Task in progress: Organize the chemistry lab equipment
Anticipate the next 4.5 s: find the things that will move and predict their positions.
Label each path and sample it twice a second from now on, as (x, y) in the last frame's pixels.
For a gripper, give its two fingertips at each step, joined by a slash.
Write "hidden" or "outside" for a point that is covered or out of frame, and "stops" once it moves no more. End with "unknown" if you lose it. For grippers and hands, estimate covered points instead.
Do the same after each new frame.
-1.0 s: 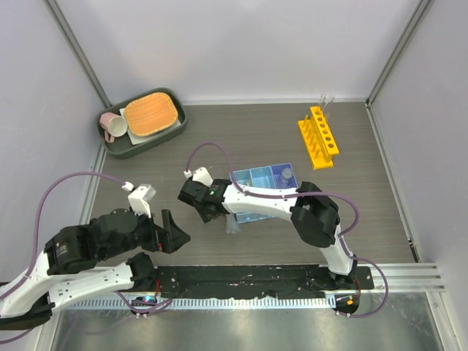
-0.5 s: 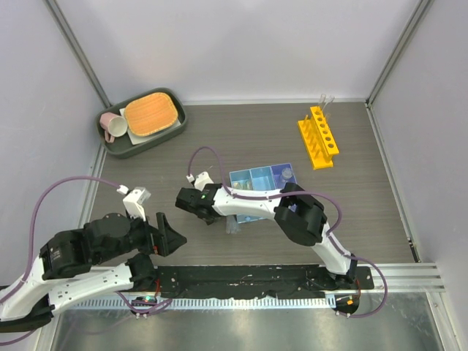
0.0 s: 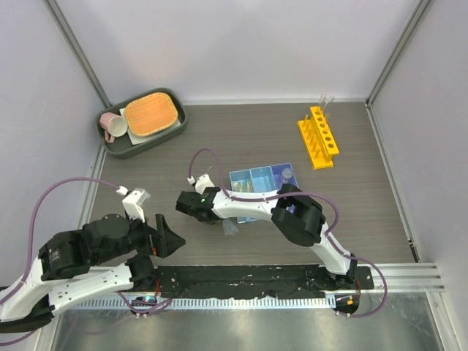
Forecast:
bundle of clear plastic pipettes: (227, 219) (222, 215) (224, 207) (241, 200) (258, 193) (266, 190) stops
robot's left gripper: (163, 234)/(185, 240) (164, 234)/(186, 240) (166, 233)/(189, 238) (168, 232)/(191, 238) (168, 232)/(191, 238) (169, 232)/(192, 237) (170, 232)/(193, 237) (172, 231)/(196, 237) (173, 231)/(197, 236) (174, 227)/(198, 231)
robot's right gripper: (222, 214)/(228, 211) (223, 213)/(224, 213) (219, 183)/(221, 182) (268, 177)/(269, 177) (263, 181)/(265, 180) (265, 186)/(266, 186) (264, 191)/(265, 191) (258, 187)/(269, 185) (257, 181)/(276, 178) (258, 164)/(284, 161)

